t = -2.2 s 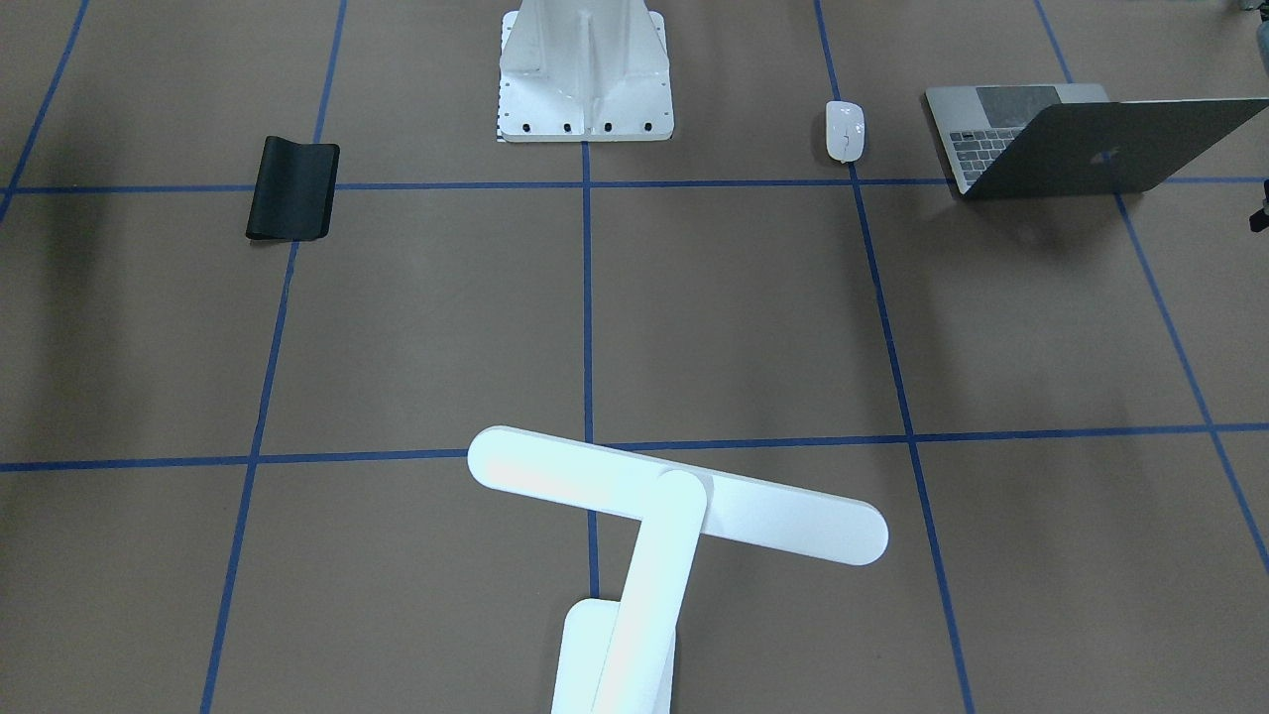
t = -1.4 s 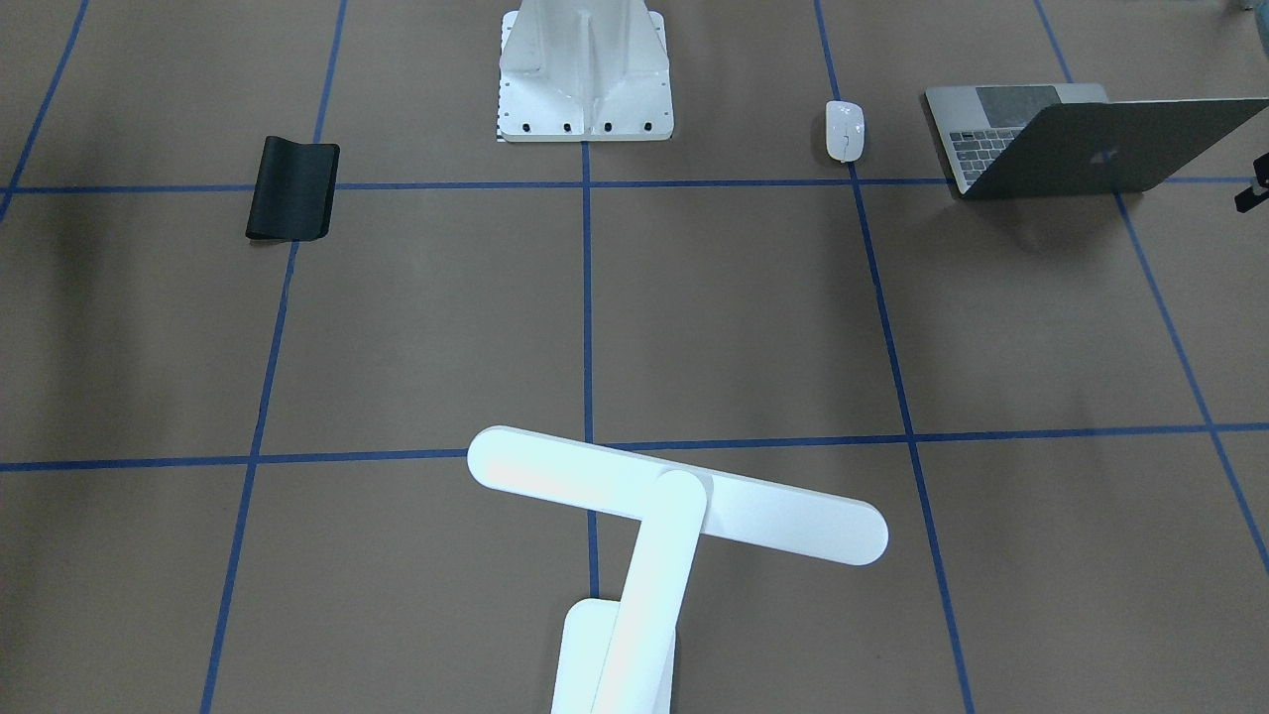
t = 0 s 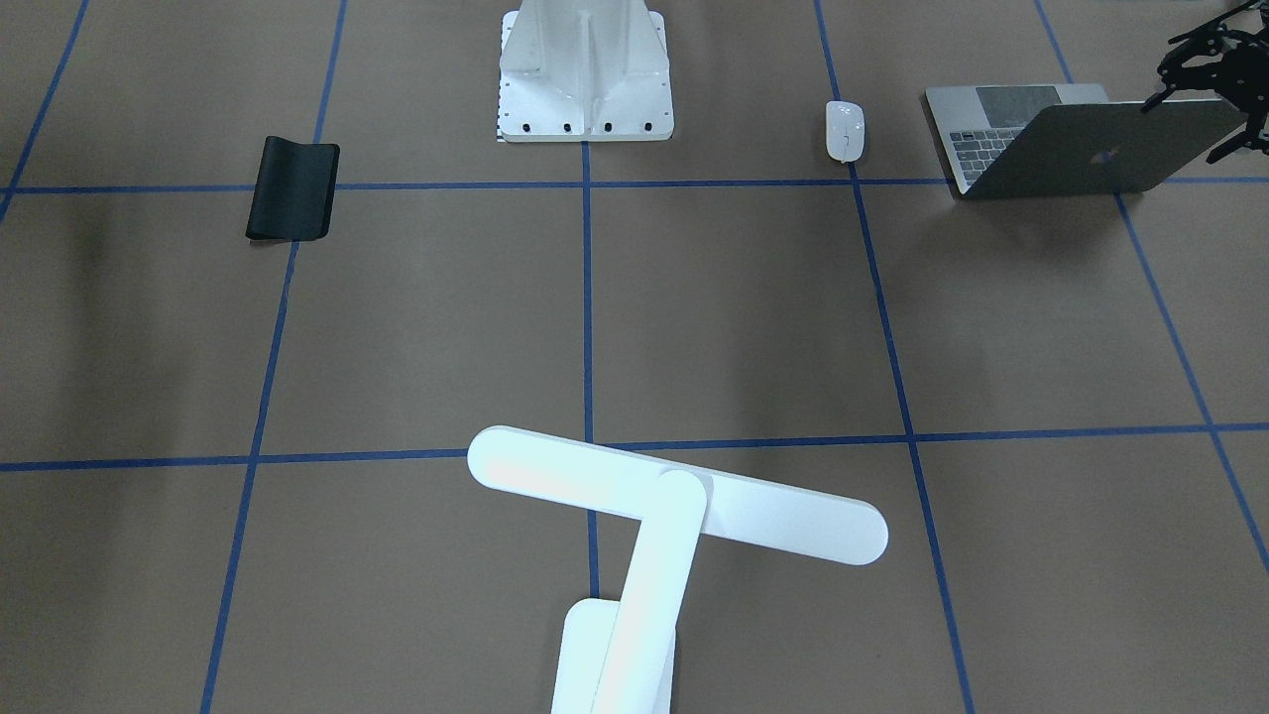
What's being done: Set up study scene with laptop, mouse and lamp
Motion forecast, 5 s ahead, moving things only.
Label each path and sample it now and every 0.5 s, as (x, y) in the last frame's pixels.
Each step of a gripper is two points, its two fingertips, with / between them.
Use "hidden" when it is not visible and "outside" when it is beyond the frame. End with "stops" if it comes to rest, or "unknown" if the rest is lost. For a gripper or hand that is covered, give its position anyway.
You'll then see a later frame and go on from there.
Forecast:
robot's left gripper: (1211, 155)/(1150, 108) (1165, 128)/(1113, 79) (1133, 119)/(1088, 65) (1112, 126)/(1073, 69) (1100, 139)/(1065, 83) (1088, 142)/(1058, 92) (1087, 149)/(1066, 108) (1084, 152)/(1068, 118) (1074, 145)/(1069, 135) (1080, 139)/(1079, 136) (1097, 139)/(1096, 136)

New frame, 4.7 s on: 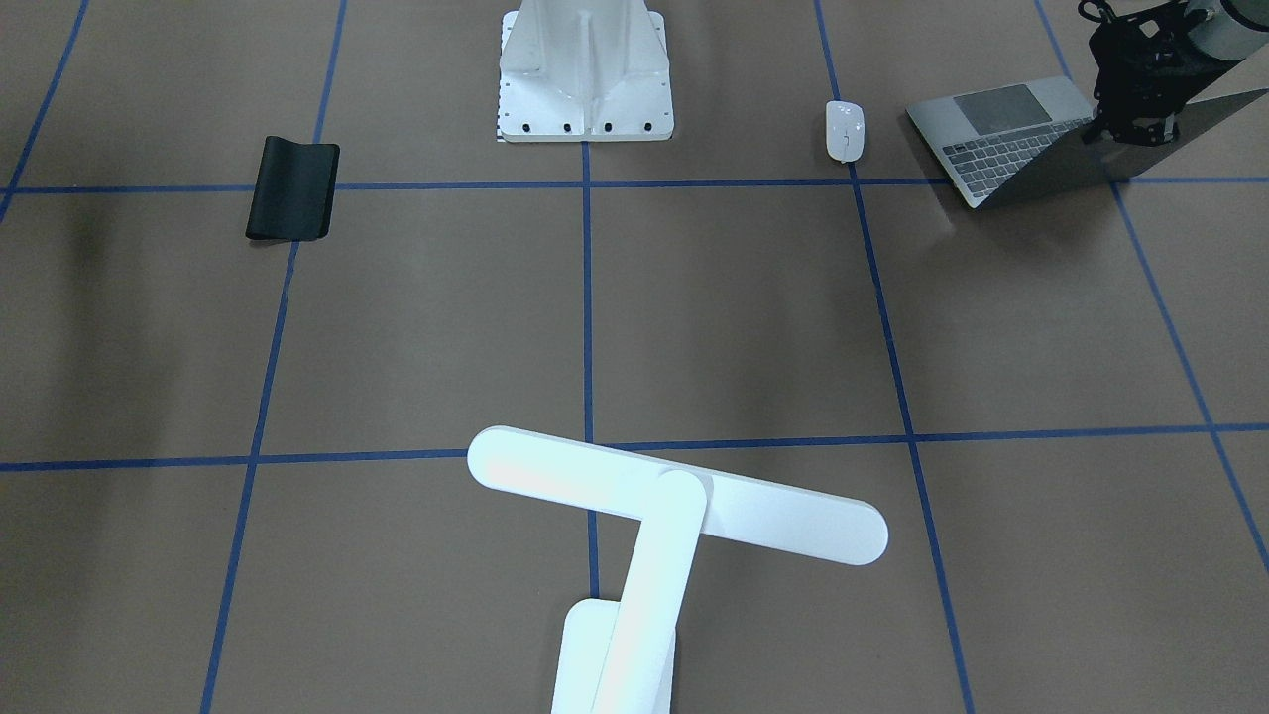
grey laptop: (1063, 141) (1055, 169) (1037, 206) (1001, 256) (965, 307) (921, 341) (872, 367) (823, 393) (808, 401) (800, 403) (795, 405)
robot's left gripper: (1089, 138)/(1088, 135) (1094, 148)/(1092, 145) (1056, 200)/(1054, 197) (1011, 251)/(1009, 247) (959, 292)/(957, 287) (839, 294)/(838, 290) (813, 333)/(812, 329) (759, 379)/(758, 375) (743, 377)/(743, 374) (748, 375)/(747, 369) (755, 359)/(746, 315)

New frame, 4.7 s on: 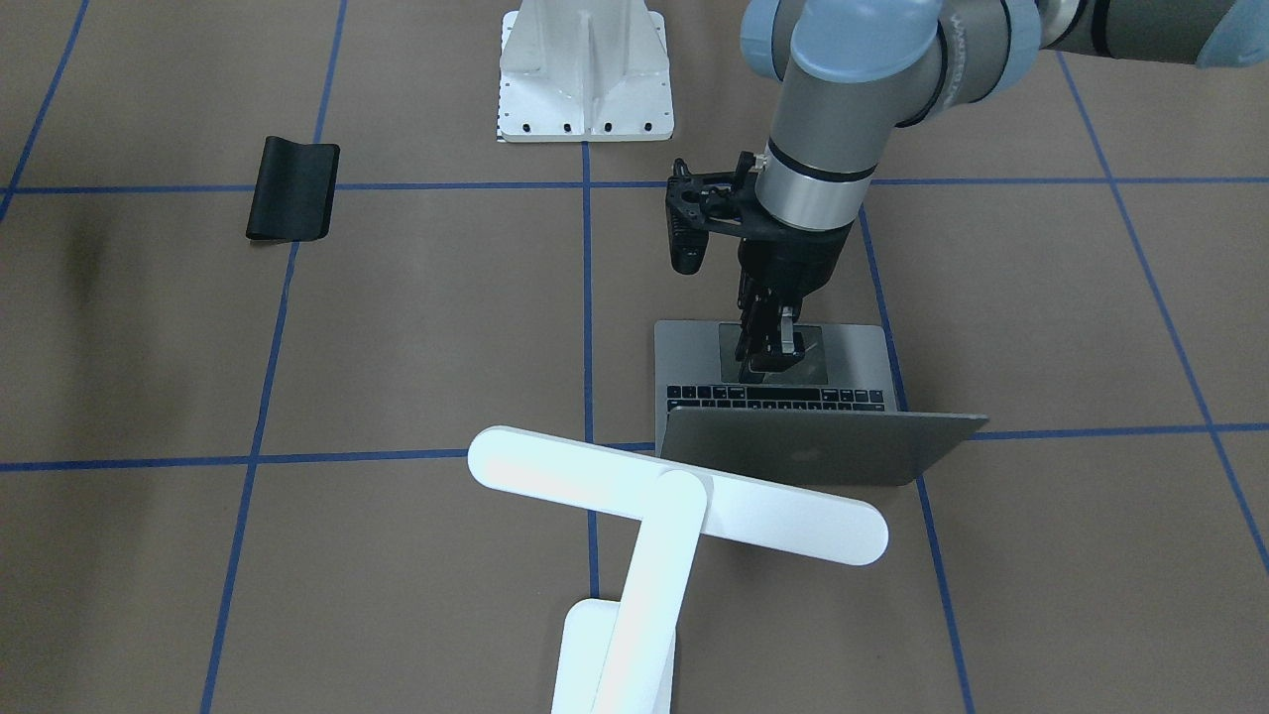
robot's left gripper: (749, 381)/(745, 356) (792, 307)/(770, 251) (897, 218)/(833, 166) (943, 185)/(870, 165) (957, 163)/(892, 155) (955, 130)/(895, 125) (928, 121)/(870, 118) (899, 114)/(843, 109) (875, 119)/(820, 112) (876, 125)/(822, 115) (870, 128)/(821, 118)
robot's right gripper: outside (18, 285)/outside (172, 260)/(93, 274) (290, 206)/(217, 219) (303, 177)/(236, 198) (317, 174)/(252, 197) (332, 176)/(267, 199) (340, 176)/(276, 200) stops

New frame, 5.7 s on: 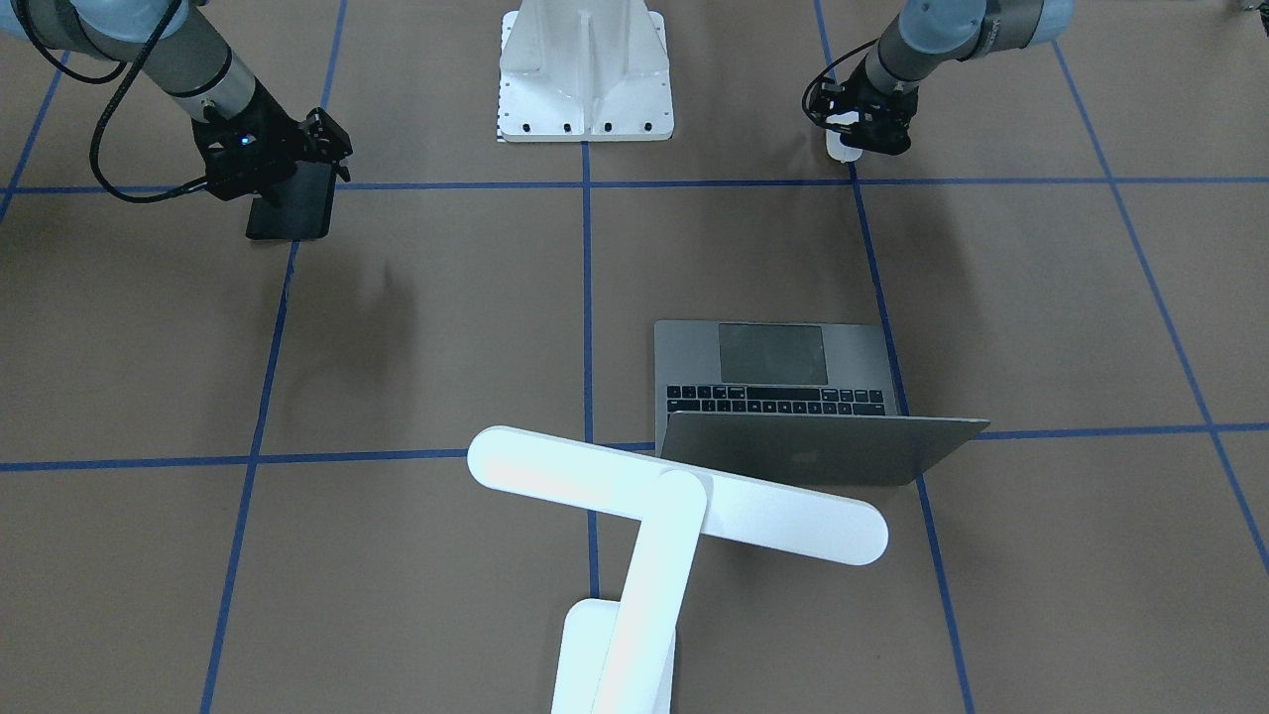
white computer mouse: (845, 131) (841, 131) (839, 131) (840, 136) (840, 141) (843, 146) (846, 152) stops
robot's left gripper: (866, 129)/(821, 120) (860, 129)/(824, 122) (857, 126)/(821, 119) (858, 128)/(822, 120) (857, 136)/(820, 127) (861, 147)/(823, 138) stops
robot's right gripper: (343, 178)/(279, 201) (343, 178)/(279, 201) (339, 181)/(274, 204) (293, 186)/(225, 204) (266, 185)/(197, 199) (300, 172)/(235, 184) (302, 170)/(241, 182) (301, 164)/(243, 176) (305, 156)/(256, 167) (302, 155)/(265, 164) (295, 151)/(254, 160)

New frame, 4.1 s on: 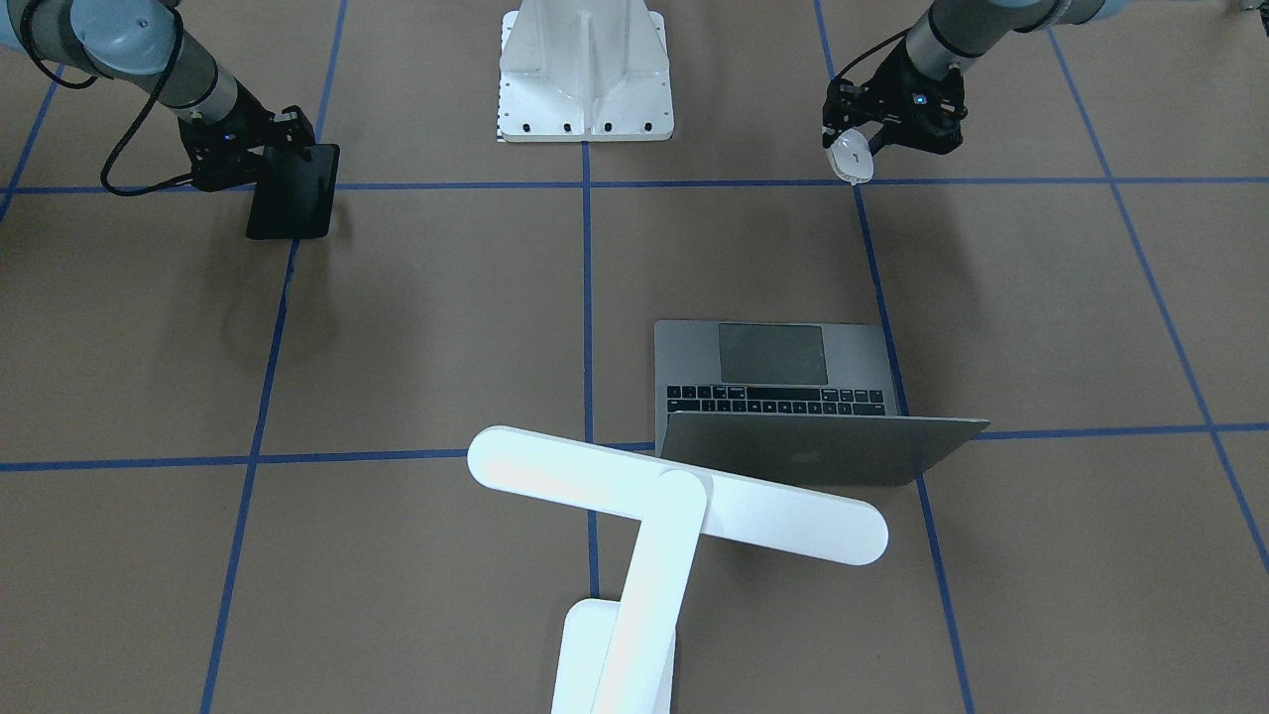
black mouse pad: (294, 188) (294, 188) (294, 188) (294, 189) (295, 190) (296, 193) (298, 199) (301, 206) (309, 230) (318, 255) (336, 243)
robot's right gripper: (305, 156)/(257, 167) (301, 155)/(266, 163) (294, 150)/(252, 159) (291, 146)/(251, 155) (285, 148)/(255, 155) (273, 154)/(263, 157) (267, 160)/(262, 161) (268, 160)/(263, 162) (265, 171)/(260, 173) (288, 201)/(281, 202) (307, 191)/(300, 193)

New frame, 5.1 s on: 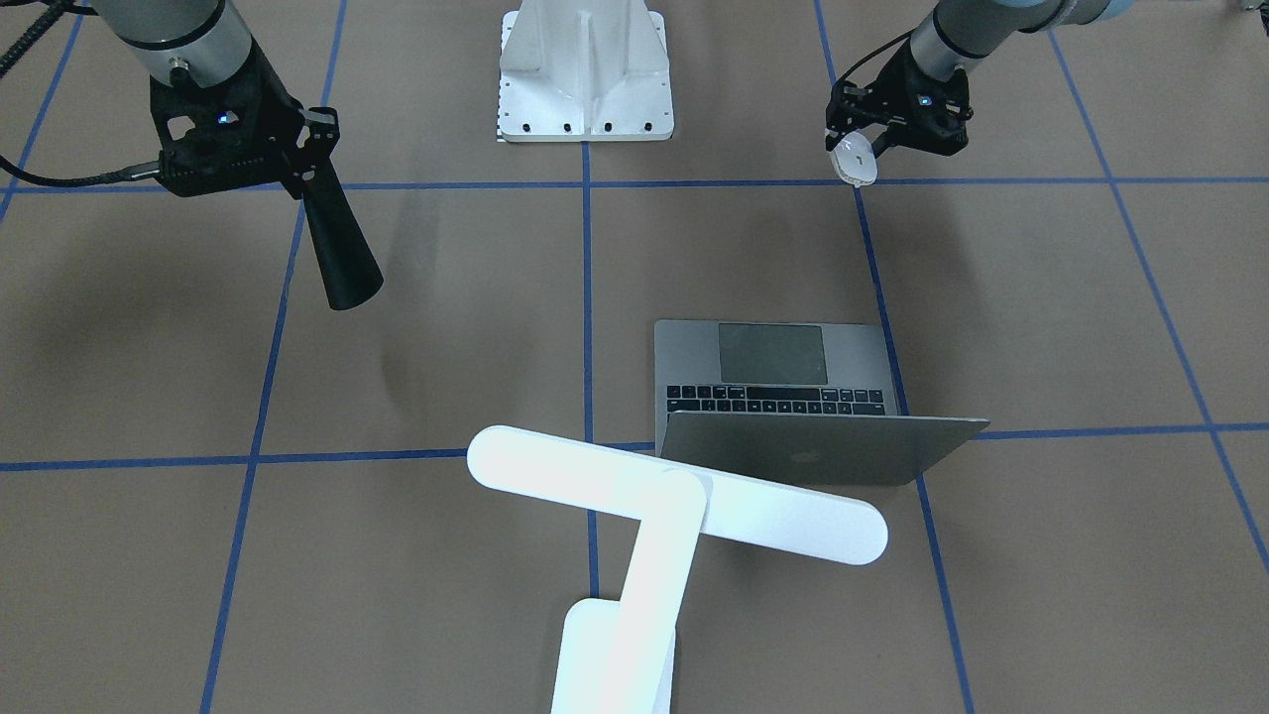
white computer mouse: (855, 159) (852, 160) (850, 162) (838, 168) (820, 178) (802, 188) (758, 208) (692, 240) (626, 278) (573, 303) (520, 328)
black mouse pad: (341, 238) (368, 232) (395, 227) (417, 252) (436, 300) (454, 349) (462, 369) stops
robot's left gripper: (869, 155)/(831, 147) (869, 156)/(831, 147) (866, 157)/(828, 149) (863, 159)/(825, 150) (863, 159)/(825, 150) (839, 171)/(801, 161) (773, 207)/(732, 197) (719, 237)/(674, 228) (646, 274)/(599, 269) (554, 313)/(506, 310) (516, 330)/(469, 326)
robot's right gripper: (307, 192)/(299, 194) (339, 207)/(331, 208) (356, 177)/(347, 179) (379, 168)/(358, 171) (409, 157)/(303, 173) (360, 181)/(251, 200) (283, 223)/(171, 247) (213, 290)/(102, 319) (153, 322)/(38, 353) (131, 323)/(15, 356) (125, 323)/(9, 356)

